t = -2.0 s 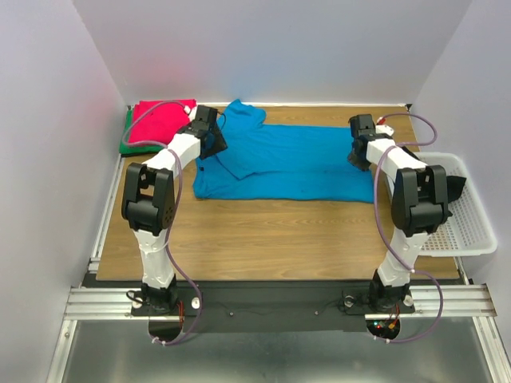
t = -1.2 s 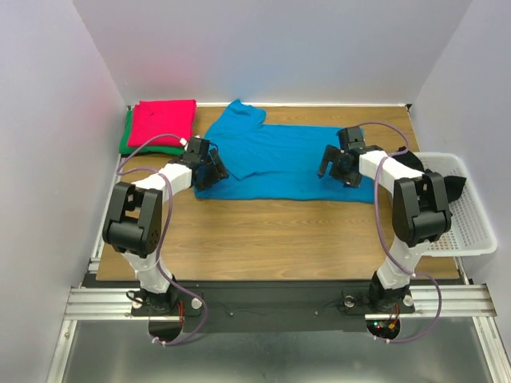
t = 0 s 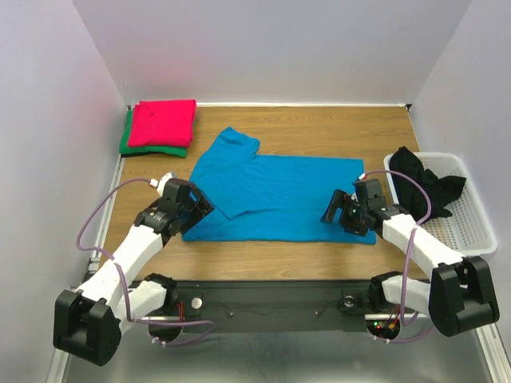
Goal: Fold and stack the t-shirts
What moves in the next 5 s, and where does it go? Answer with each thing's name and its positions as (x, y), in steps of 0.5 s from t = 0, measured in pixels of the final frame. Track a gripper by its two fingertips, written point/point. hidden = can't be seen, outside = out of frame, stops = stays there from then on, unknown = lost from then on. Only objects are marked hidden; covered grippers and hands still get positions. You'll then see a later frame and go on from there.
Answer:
left gripper: (213, 208)/(184, 233) (236, 204)/(205, 223) (252, 195)/(220, 210) (261, 177)/(229, 191) (259, 179)/(228, 190) (250, 197)/(221, 207) (258, 186)/(230, 196) (265, 173)/(237, 182) (244, 171)/(216, 181) (235, 206)/(204, 222) (228, 209)/(194, 233)
right gripper: (323, 221)/(356, 235) (323, 222)/(356, 235) (323, 223)/(356, 236) (323, 223)/(356, 236) (324, 223)/(356, 236) (324, 223)/(357, 236) (325, 223)/(357, 236) (326, 222)/(359, 234) (329, 211)/(361, 219) stops

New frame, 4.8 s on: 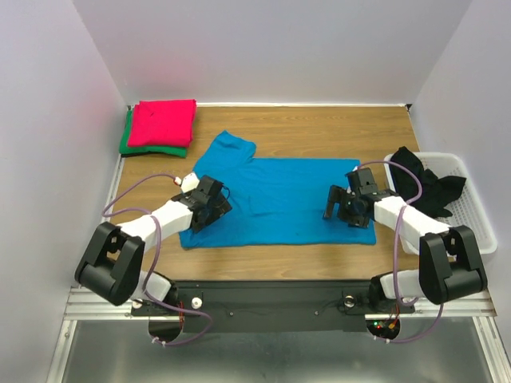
blue t-shirt: (272, 198) (270, 205) (270, 205) (270, 205) (270, 205) (270, 205) (270, 205) (270, 205) (270, 206) (271, 207) (272, 212)
left gripper: (231, 208)/(197, 231) (224, 210)/(190, 235) (232, 121)/(204, 135) (225, 131)/(204, 139) (224, 135)/(207, 142) (224, 139)/(212, 144) (224, 142)/(216, 145) (223, 144)/(216, 147) (219, 149)/(213, 152) (214, 159)/(209, 162) (208, 179)/(203, 183)
right gripper: (325, 217)/(358, 227) (329, 205)/(362, 216) (322, 160)/(354, 172) (326, 162)/(358, 172) (327, 161)/(358, 171) (328, 158)/(357, 167) (329, 156)/(356, 164) (336, 158)/(352, 164) (344, 162)/(352, 166) (348, 166)/(355, 170) (350, 174)/(357, 178)

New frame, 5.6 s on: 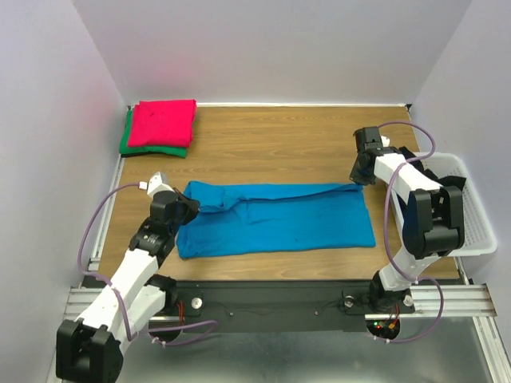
blue t-shirt: (275, 219) (275, 219) (275, 219) (275, 219) (276, 220) (278, 223) (280, 218) (274, 207) (263, 204) (252, 206) (252, 206)
left gripper: (199, 207)/(196, 212) (197, 227)/(194, 231) (205, 220)/(179, 251) (233, 218)/(203, 238) (256, 220)/(226, 231) (248, 219)/(218, 235) (242, 191)/(211, 211) (257, 145)/(229, 162) (271, 126)/(244, 141) (274, 126)/(246, 140) (266, 126)/(238, 141)
right gripper: (353, 180)/(359, 184) (353, 187)/(359, 191) (346, 184)/(375, 196) (330, 189)/(361, 198) (316, 194)/(347, 199) (316, 197)/(347, 201) (319, 200)/(351, 205) (302, 228)/(330, 231) (268, 258)/(295, 258) (247, 273)/(275, 270) (251, 277)/(280, 273)

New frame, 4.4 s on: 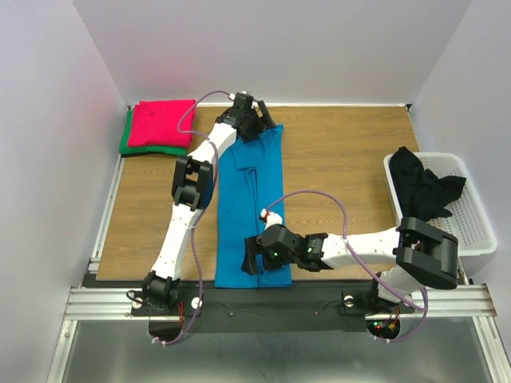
blue t-shirt: (252, 206) (252, 206) (252, 205) (252, 205) (252, 205) (252, 205) (252, 205) (252, 205) (252, 195) (252, 179) (252, 172)
left gripper: (275, 127)/(247, 141) (271, 124)/(243, 137) (252, 134)/(224, 150) (233, 221)/(198, 242) (230, 266)/(200, 283) (224, 280)/(209, 287) (223, 282)/(214, 286) (225, 280)/(219, 284) (231, 246)/(225, 251) (224, 197)/(220, 202) (228, 168)/(224, 173)
right gripper: (245, 271)/(273, 269) (251, 278)/(279, 274) (251, 272)/(281, 270) (264, 274)/(296, 273) (272, 270)/(302, 273) (277, 272)/(302, 275) (283, 275)/(300, 279) (288, 278)/(295, 281) (280, 252)/(286, 256) (274, 201)/(279, 206) (279, 176)/(284, 181)

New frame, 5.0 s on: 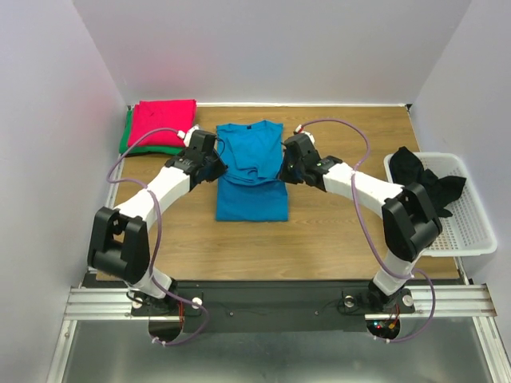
blue t-shirt: (252, 172) (252, 172) (252, 172) (252, 172) (252, 174) (252, 178) (252, 181) (252, 184) (251, 172) (249, 167) (250, 162)
left gripper: (228, 168)/(224, 173) (226, 168)/(222, 174) (232, 163)/(203, 180) (225, 205)/(195, 224) (224, 214)/(202, 227) (223, 221)/(211, 229) (223, 227)/(220, 231) (219, 220)/(216, 223) (215, 173)/(212, 176) (217, 145)/(214, 149) (223, 134)/(220, 139)
right gripper: (279, 176)/(284, 181) (279, 173)/(285, 177) (268, 173)/(297, 180) (283, 211)/(313, 219) (284, 217)/(306, 223) (286, 222)/(299, 227) (287, 228)/(292, 231) (287, 215)/(291, 219) (283, 167)/(287, 171) (284, 150)/(288, 154) (285, 145)/(289, 149)

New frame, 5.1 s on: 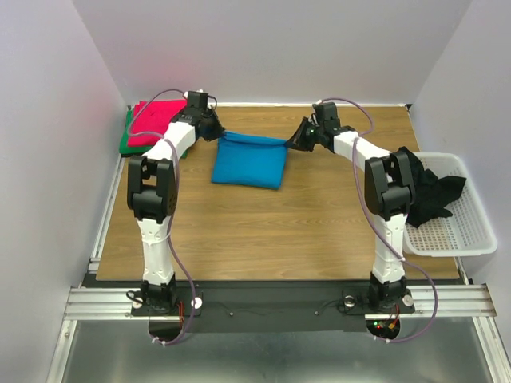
blue t-shirt: (250, 160) (249, 158) (249, 158) (248, 158) (229, 146) (201, 127) (189, 116) (183, 105) (172, 110) (163, 120) (159, 124)
left gripper: (225, 132)/(222, 136) (232, 130)/(205, 142) (228, 150)/(205, 155) (229, 153)/(218, 155) (215, 124)/(210, 128) (194, 89)/(192, 93) (189, 75)/(187, 80) (183, 62)/(181, 67) (168, 66)/(165, 70) (148, 81)/(151, 84) (125, 101)/(149, 102)
right gripper: (285, 144)/(290, 148) (282, 141)/(301, 151) (289, 154)/(307, 163) (298, 168)/(318, 175) (312, 182)/(335, 190) (320, 187)/(342, 195) (321, 187)/(342, 195) (322, 187)/(342, 195) (323, 188)/(342, 196) (325, 190)/(343, 198) (326, 192)/(344, 199)

